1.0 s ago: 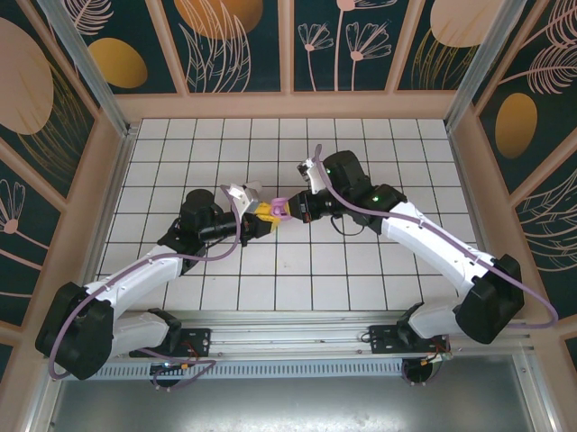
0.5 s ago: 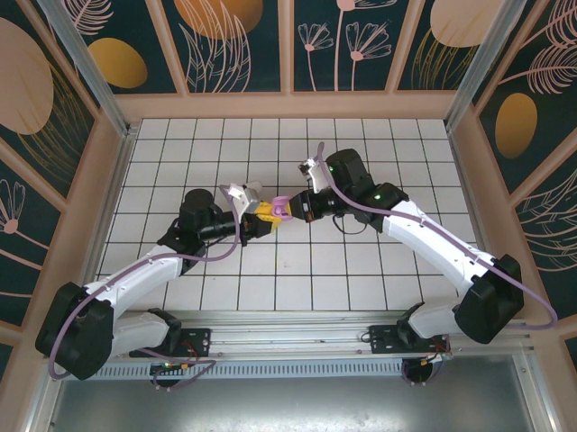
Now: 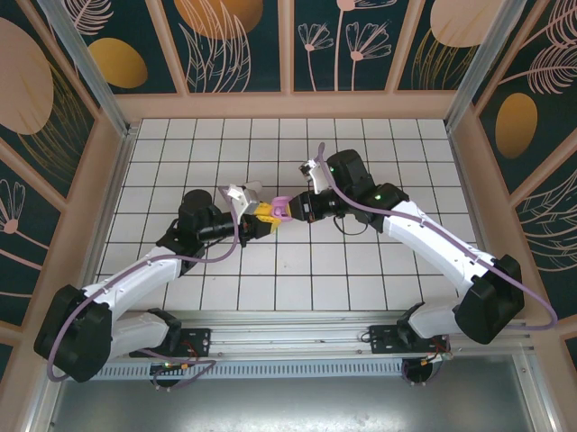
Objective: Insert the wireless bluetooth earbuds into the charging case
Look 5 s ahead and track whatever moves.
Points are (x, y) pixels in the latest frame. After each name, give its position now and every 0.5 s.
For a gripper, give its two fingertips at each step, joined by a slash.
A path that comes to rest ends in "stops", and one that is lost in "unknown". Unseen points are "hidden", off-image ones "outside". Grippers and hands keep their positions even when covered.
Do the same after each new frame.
pink earbud charging case: (281, 209) (281, 210) (282, 211) (283, 211) (283, 206) (283, 202) (291, 198) (294, 205) stops
robot's left gripper: (275, 212)/(278, 218) (275, 212)/(278, 218) (275, 212)/(278, 218) (275, 211)/(278, 218) (276, 205)/(279, 211) (277, 201)/(279, 208) (249, 185)/(270, 213) (225, 191)/(254, 207) (214, 191)/(246, 203) (179, 186)/(214, 186) (145, 207)/(177, 196)
robot's right gripper: (288, 210)/(291, 209) (286, 211)/(293, 209) (289, 208)/(298, 205) (295, 196)/(305, 194) (287, 202)/(297, 204) (288, 201)/(291, 203) (295, 191)/(298, 194) (294, 203)/(298, 206) (294, 203)/(305, 208) (343, 165)/(370, 172) (386, 201)/(417, 207)

